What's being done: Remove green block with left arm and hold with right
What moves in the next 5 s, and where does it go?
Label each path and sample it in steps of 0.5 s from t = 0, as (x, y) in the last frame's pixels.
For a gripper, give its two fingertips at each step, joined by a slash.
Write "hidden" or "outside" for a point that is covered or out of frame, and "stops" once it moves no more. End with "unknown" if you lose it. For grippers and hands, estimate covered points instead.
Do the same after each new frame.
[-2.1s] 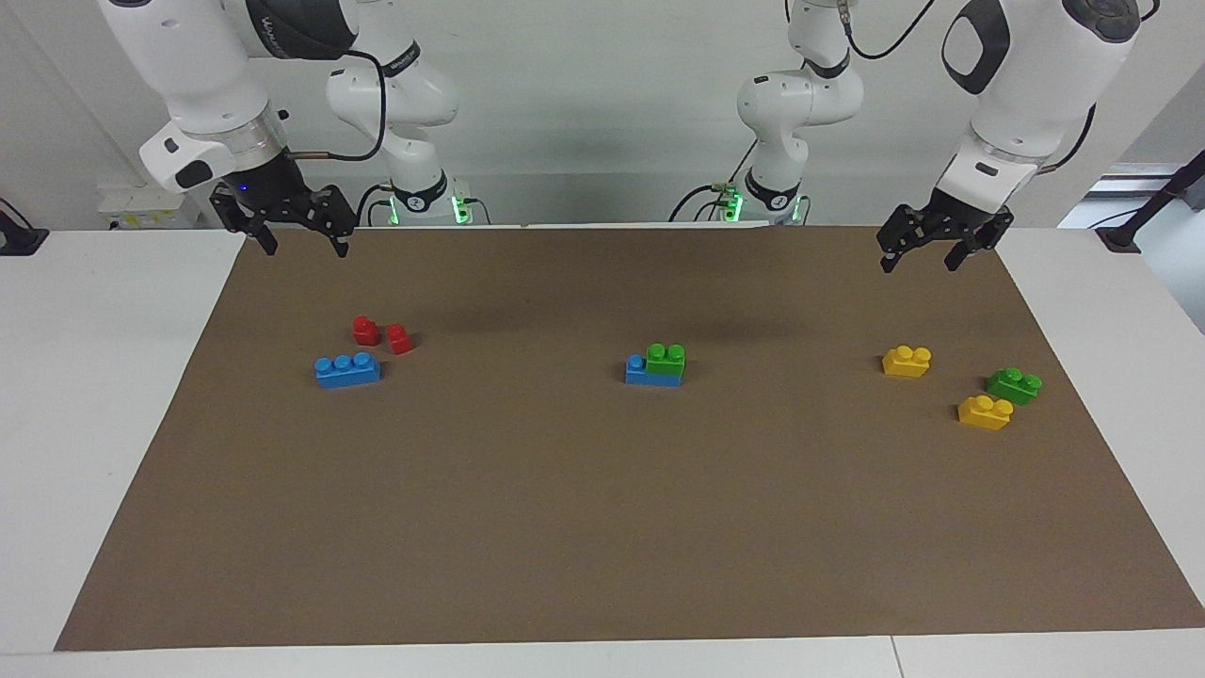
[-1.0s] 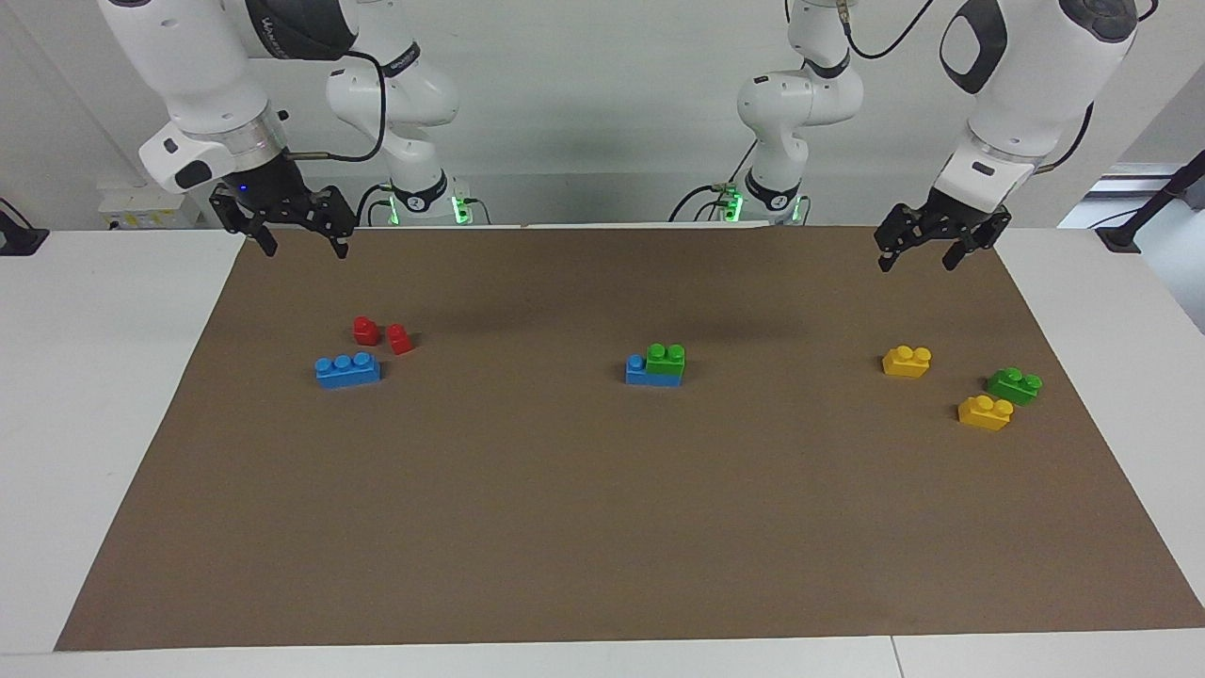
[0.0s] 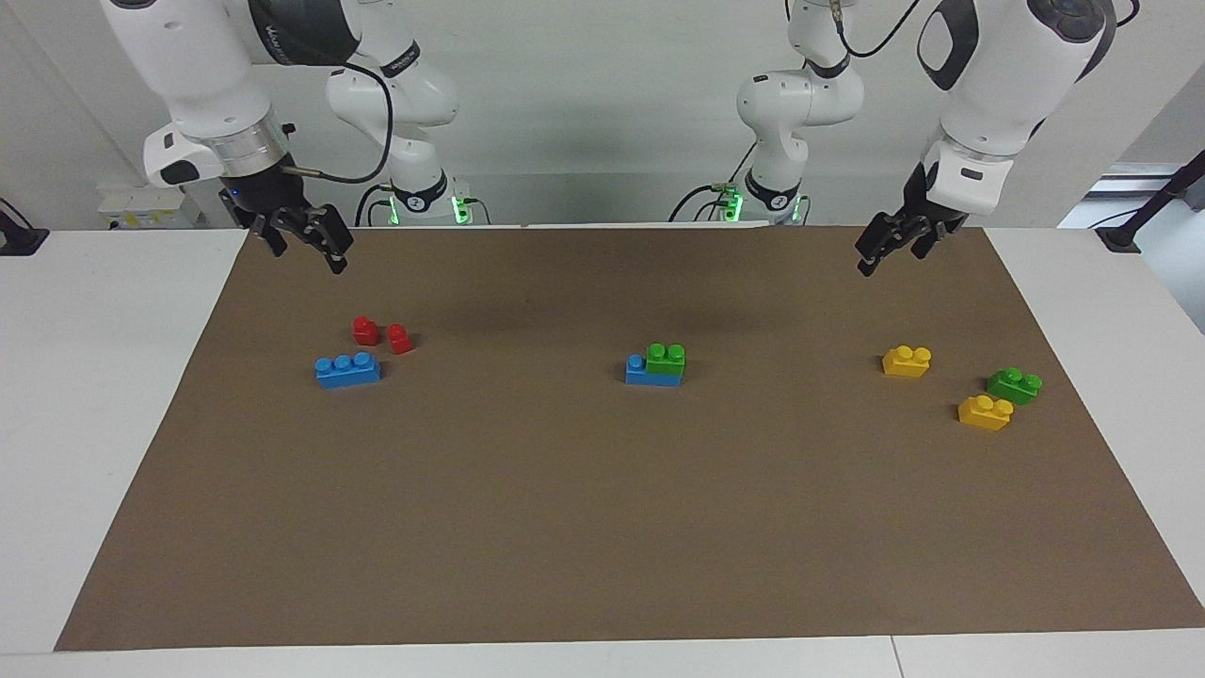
robot's left gripper: (852, 273)/(894, 251) (810, 293)/(826, 256) (753, 311)/(757, 270) (705, 350)/(701, 306) (685, 363)/(679, 320) (686, 369)/(677, 328) (684, 384)/(674, 344) stops
robot's right gripper: (325, 253)/(370, 279) (429, 258)/(452, 296) (500, 269)/(515, 309) (538, 276)/(549, 317) (576, 297)/(575, 340) (592, 307)/(591, 349) (603, 317)/(603, 358) (612, 329)/(610, 370) (620, 334)/(618, 374) (622, 341)/(620, 381) (634, 345)/(633, 384)

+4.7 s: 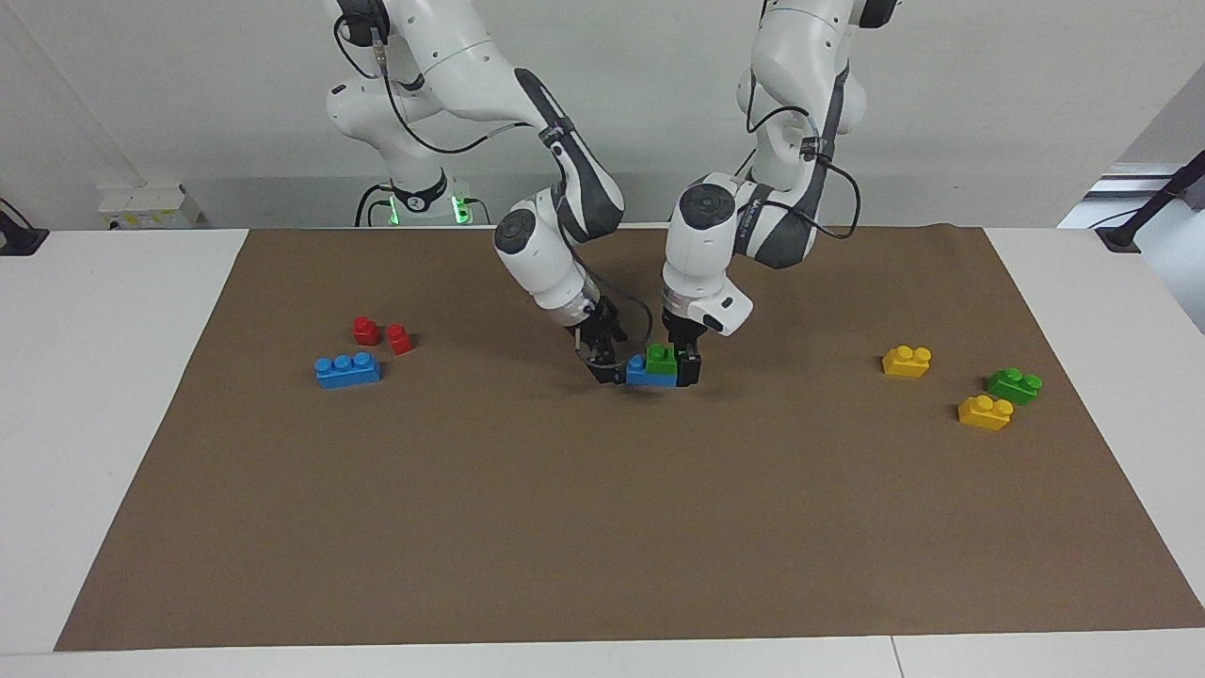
green block: (661, 358) (661, 358) (661, 358) (661, 358) (661, 355) (658, 357) (658, 357) (681, 349) (751, 354) (829, 361) (864, 365)
long blue block: (651, 373) (651, 373) (651, 373) (651, 373) (651, 370) (651, 374) (651, 375) (651, 375) (637, 376) (555, 379) (486, 387)
robot's left gripper: (684, 385)/(675, 345) (684, 385)/(675, 345) (684, 385)/(675, 345) (684, 385)/(675, 345) (684, 385)/(675, 345) (679, 377)/(675, 357) (678, 374)/(675, 358) (696, 361)/(692, 346) (768, 371)/(764, 354) (850, 380)/(847, 364) (895, 392)/(894, 376)
robot's right gripper: (624, 343)/(623, 381) (637, 347)/(636, 386) (640, 353)/(640, 389) (635, 361)/(636, 389) (637, 368)/(637, 383) (635, 371)/(636, 386) (634, 373)/(635, 387) (634, 374)/(634, 388) (629, 373)/(630, 388) (537, 381)/(538, 399) (417, 397)/(418, 414)

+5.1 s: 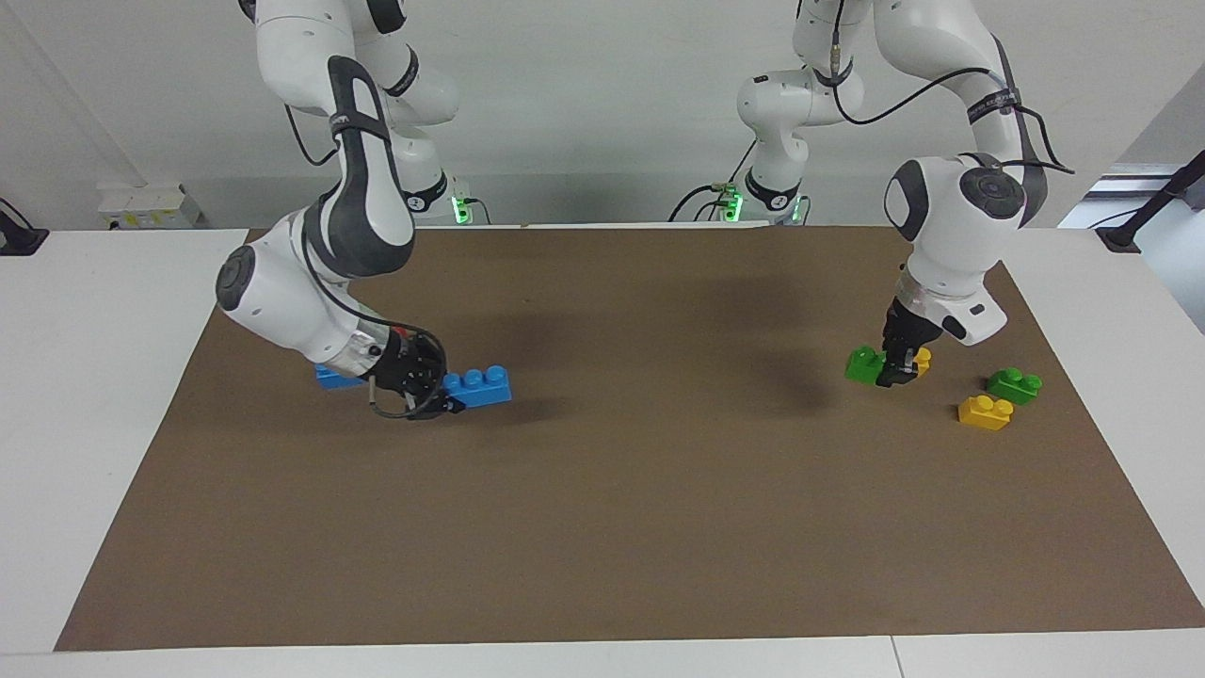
green block: (868, 365) (887, 395) (897, 417) stops
long blue block: (478, 388) (400, 390) (387, 393) (392, 400) stops
robot's left gripper: (897, 395)/(896, 379) (910, 417)/(910, 402) (916, 436)/(917, 421) (918, 441)/(919, 425) (919, 451)/(922, 411) (923, 417)/(940, 380) (914, 341)/(961, 323) (893, 318)/(947, 305) (881, 279)/(938, 267) stops
robot's right gripper: (406, 398)/(406, 415) (371, 394)/(371, 411) (375, 395)/(374, 411) (378, 402)/(378, 419) (386, 398)/(385, 425) (364, 385)/(363, 423) (308, 339)/(335, 374) (279, 289)/(336, 301) (277, 272)/(342, 277) (274, 271)/(339, 276) (262, 271)/(329, 276)

